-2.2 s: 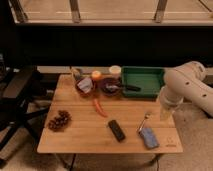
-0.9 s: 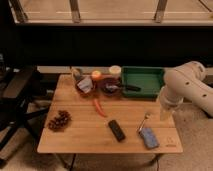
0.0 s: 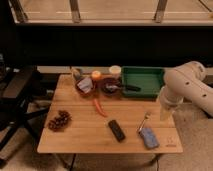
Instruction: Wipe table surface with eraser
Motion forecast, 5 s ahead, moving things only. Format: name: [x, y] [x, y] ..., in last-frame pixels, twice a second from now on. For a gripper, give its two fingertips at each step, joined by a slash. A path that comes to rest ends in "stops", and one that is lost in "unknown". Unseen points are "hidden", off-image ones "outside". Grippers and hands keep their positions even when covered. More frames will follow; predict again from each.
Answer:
robot's right gripper: [163, 122]/[158, 102] [158, 119]/[155, 99] [147, 124]/[151, 108] [146, 125]/[150, 109] [135, 128]/[141, 112] [131, 130]/[139, 113] [128, 131]/[135, 114] [116, 133]/[123, 118] [111, 130]/[118, 115] [109, 128]/[117, 113] [105, 124]/[113, 111]

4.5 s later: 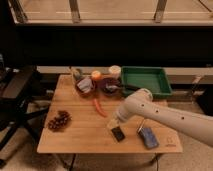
black eraser: [116, 131] [116, 131] [116, 131] [116, 131] [117, 130] [115, 130] [109, 130] [108, 133] [114, 132] [114, 128] [107, 129]
robot's right gripper: [109, 128]/[117, 113] [105, 124]/[113, 111] [105, 126]/[114, 113] [109, 128]/[118, 116] [112, 130]/[119, 120] [114, 126]/[116, 123] [104, 126]/[106, 122] [102, 131]/[104, 127] [112, 133]/[114, 129] [112, 124]/[114, 120] [100, 128]/[102, 124]

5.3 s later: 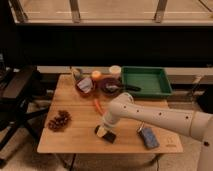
black eraser: [105, 134] [110, 132] [115, 129] [110, 133] [105, 136] [115, 135] [110, 133] [106, 132] [115, 131] [112, 126] [109, 130]
robot's right gripper: [101, 133]/[103, 129] [115, 132]/[117, 129] [115, 127]/[117, 124] [100, 129]/[101, 125] [101, 136]/[102, 132] [112, 134]/[114, 130] [103, 130]/[105, 126] [102, 132]/[103, 128] [111, 132]/[112, 128] [108, 124]/[110, 120] [103, 129]/[105, 125]

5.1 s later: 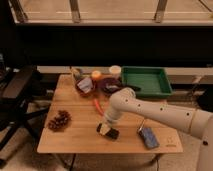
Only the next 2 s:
black eraser: [108, 131] [113, 134] [112, 129] [107, 131] [111, 137]
robot's right gripper: [103, 131]/[104, 126] [109, 134]/[111, 130] [107, 126]/[109, 123] [101, 130]/[103, 126] [108, 135]/[110, 131]

